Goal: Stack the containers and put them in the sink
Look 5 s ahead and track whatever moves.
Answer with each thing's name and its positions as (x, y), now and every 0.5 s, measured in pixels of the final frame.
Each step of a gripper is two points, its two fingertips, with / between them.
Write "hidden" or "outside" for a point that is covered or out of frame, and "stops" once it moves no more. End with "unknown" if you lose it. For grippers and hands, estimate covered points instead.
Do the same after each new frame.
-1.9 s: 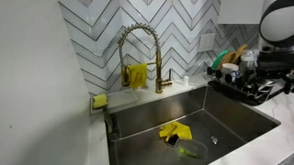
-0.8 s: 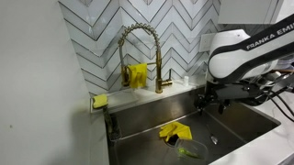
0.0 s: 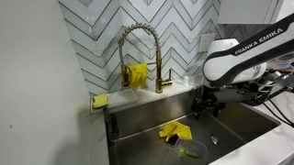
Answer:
small clear plastic container: (192, 152) (192, 152) (192, 152) (192, 152) (192, 152) (192, 152) (192, 152) (190, 150) (189, 142) (198, 128) (200, 129)
green measuring scoop: (188, 154) (188, 154) (188, 154) (188, 154) (188, 154) (188, 154) (188, 154) (186, 151) (183, 143) (193, 132) (195, 132)
gripper: (214, 116)/(197, 119) (214, 120)/(200, 125) (214, 126)/(203, 132) (214, 125)/(203, 131) (203, 127)/(194, 134) (197, 131)/(188, 139) (191, 139)/(185, 145) (187, 142)/(186, 143) (188, 131)/(187, 132) (197, 117)/(197, 118) (198, 119)/(197, 120)

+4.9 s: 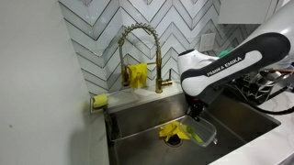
small clear plastic container: (198, 131) (211, 116) (236, 110) (246, 111) (268, 112) (281, 115) (292, 117) hidden hidden (288, 111) (287, 112)
green measuring scoop: (194, 134) (205, 118) (228, 110) (238, 113) (262, 116) (279, 120) (292, 124) hidden hidden (291, 115) (290, 115)
gripper: (198, 120)/(197, 121) (211, 106)/(210, 106) (243, 100)/(242, 100) (253, 102)/(251, 102) (288, 107)/(286, 107) outside outside outside outside outside outside

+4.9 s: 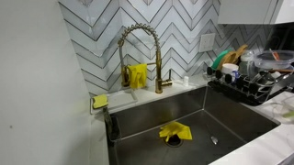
large clear plastic container: (274, 60) (274, 60) (274, 60) (274, 60) (275, 60) (275, 59) (278, 51) hidden (291, 104) (291, 105) (290, 106)
gripper: outside outside outside outside outside/(284, 57) outside/(288, 60) outside outside outside outside outside

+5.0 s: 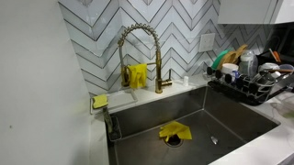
small clear plastic container: (287, 112) (287, 112) (287, 112) (288, 112) (289, 112) (290, 111) (292, 109) hidden hidden hidden hidden

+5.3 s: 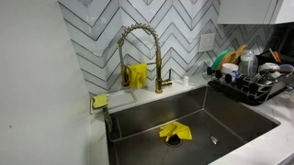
small clear plastic container: hidden hidden hidden hidden hidden hidden (292, 91) (292, 89) (291, 90) (292, 93) (280, 94)
large clear plastic container: hidden hidden hidden hidden hidden hidden (292, 87) (291, 85) (290, 86) (291, 90) (279, 92)
gripper: outside outside outside outside outside outside outside outside outside outside (292, 90)/(292, 90)

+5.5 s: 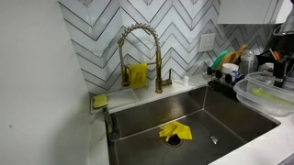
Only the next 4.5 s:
small clear plastic container: (269, 95) (244, 101) (221, 106) (214, 109) (206, 112) (201, 118) (195, 123) (193, 127) (191, 132) (190, 134)
green measuring scoop: (267, 96) (241, 101) (218, 106) (212, 108) (204, 111) (199, 117) (194, 122) (191, 126) (188, 129) (186, 132)
large clear plastic container: (268, 93) (243, 99) (220, 104) (214, 107) (206, 110) (200, 117) (195, 122) (193, 126) (191, 130) (189, 133)
gripper: (278, 88)/(278, 89) (264, 88)/(263, 89) (224, 99)/(223, 99) (219, 101)/(218, 101) (212, 104)/(211, 105) (208, 111)/(207, 112) (201, 116)/(201, 117) (200, 119)/(199, 119) (196, 119)/(195, 119) (198, 118)/(193, 120)

